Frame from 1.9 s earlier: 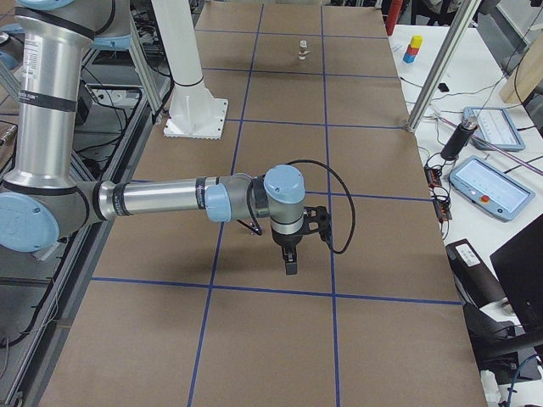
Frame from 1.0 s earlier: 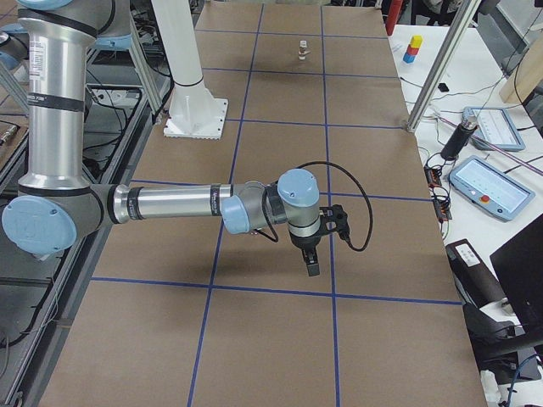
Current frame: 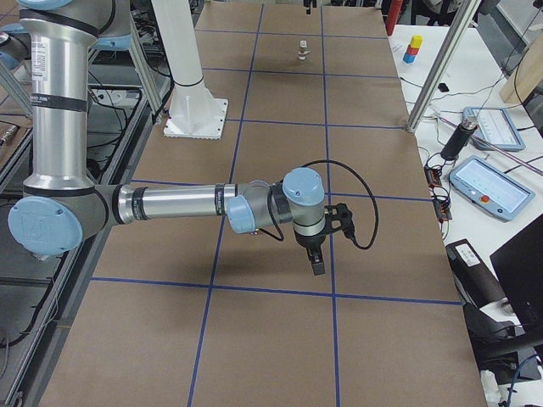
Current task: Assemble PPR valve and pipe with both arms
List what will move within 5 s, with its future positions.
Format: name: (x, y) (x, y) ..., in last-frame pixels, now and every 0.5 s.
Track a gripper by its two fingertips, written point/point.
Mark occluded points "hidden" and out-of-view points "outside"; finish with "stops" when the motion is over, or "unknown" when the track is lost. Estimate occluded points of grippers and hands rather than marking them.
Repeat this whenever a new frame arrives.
white PPR valve: (303, 50) (303, 50) (303, 50) (303, 50) (303, 50) (303, 50) (303, 50) (307, 59) (312, 68) (307, 86) (301, 104)
robot's left gripper: (311, 11)/(306, 17) (304, 36)/(299, 43) (301, 44)/(296, 51) (301, 46)/(296, 53) (300, 49)/(297, 53) (300, 49)/(297, 53) (300, 49)/(297, 52) (307, 50)/(304, 54) (309, 67)/(307, 70) (299, 89)/(299, 93) (297, 106)/(297, 111)

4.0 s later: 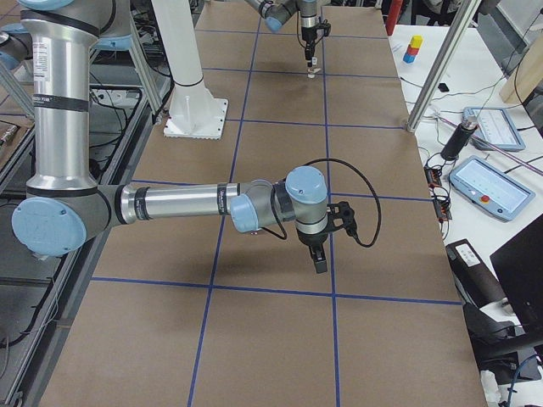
white PPR valve: (312, 68) (307, 86) (301, 104) (297, 114) stops
robot's left gripper: (309, 67)/(307, 70) (299, 89)/(299, 93) (297, 106)/(297, 111) (293, 110)/(293, 115) (293, 111)/(293, 116) (293, 109)/(292, 116) (297, 95)/(296, 104) (298, 64)/(293, 73) (308, 24)/(300, 32) outside outside
robot's right gripper: (312, 241)/(320, 269) (312, 242)/(320, 269) (310, 243)/(318, 270) (310, 243)/(317, 271) (310, 243)/(317, 271) (310, 243)/(317, 271) (310, 242)/(317, 270) (308, 229)/(315, 256) (308, 200)/(311, 226) (305, 183)/(306, 207) (290, 181)/(290, 203)

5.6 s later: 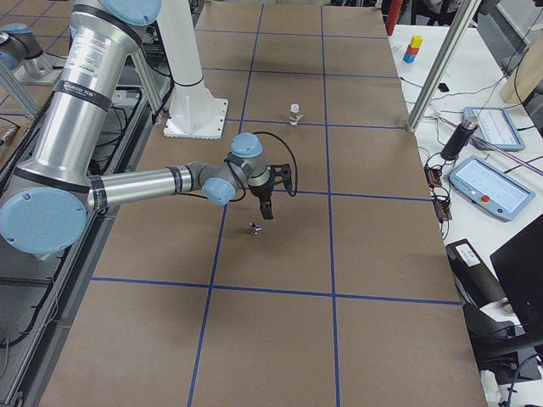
small metal pipe fitting: (255, 228) (255, 228) (255, 228) (255, 228) (255, 228) (255, 228) (270, 215) (289, 198) (307, 180) (305, 145) (302, 111)
robot's right gripper: (270, 197)/(271, 218) (263, 207)/(266, 228) (259, 214)/(263, 234) (254, 218)/(258, 236) (253, 219)/(256, 234) (252, 223)/(253, 231) (254, 221)/(256, 228) (271, 209)/(273, 216) (304, 175)/(305, 181) (321, 122)/(320, 127) (309, 90)/(307, 95)

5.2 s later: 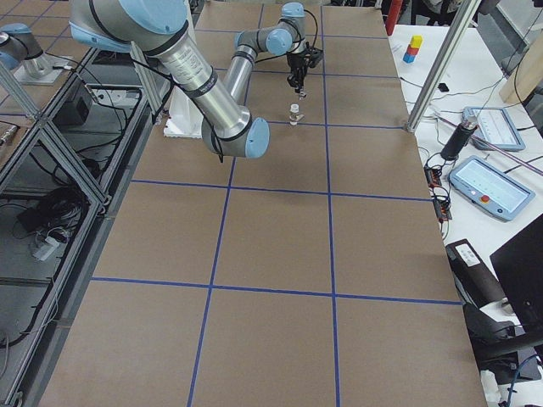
small metal pipe fitting: (301, 94) (296, 98) (295, 100) stops
robot's right gripper: (301, 90)/(298, 93) (293, 97)/(290, 100) (295, 96)/(292, 100) (296, 96)/(292, 100) (296, 98)/(293, 102) (294, 100)/(291, 103) (294, 100)/(291, 104) (296, 94)/(288, 105) (304, 84)/(296, 97) (327, 81)/(320, 95) (353, 106)/(351, 123)

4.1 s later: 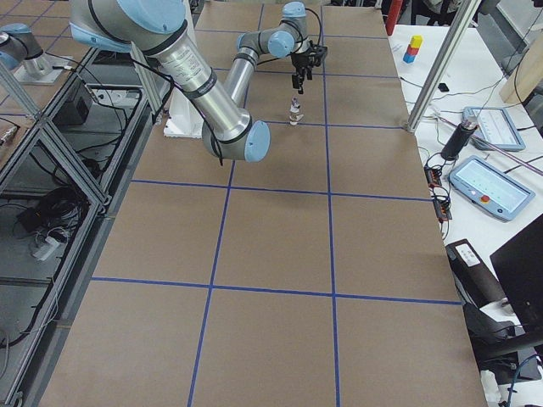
robot's right gripper: (309, 82)/(301, 94) (335, 83)/(328, 98) (357, 119)/(358, 137) (347, 182)/(354, 205) (315, 243)/(323, 271) (283, 283)/(287, 315) (268, 301)/(271, 334) (270, 302)/(273, 335) (278, 295)/(280, 328) stops

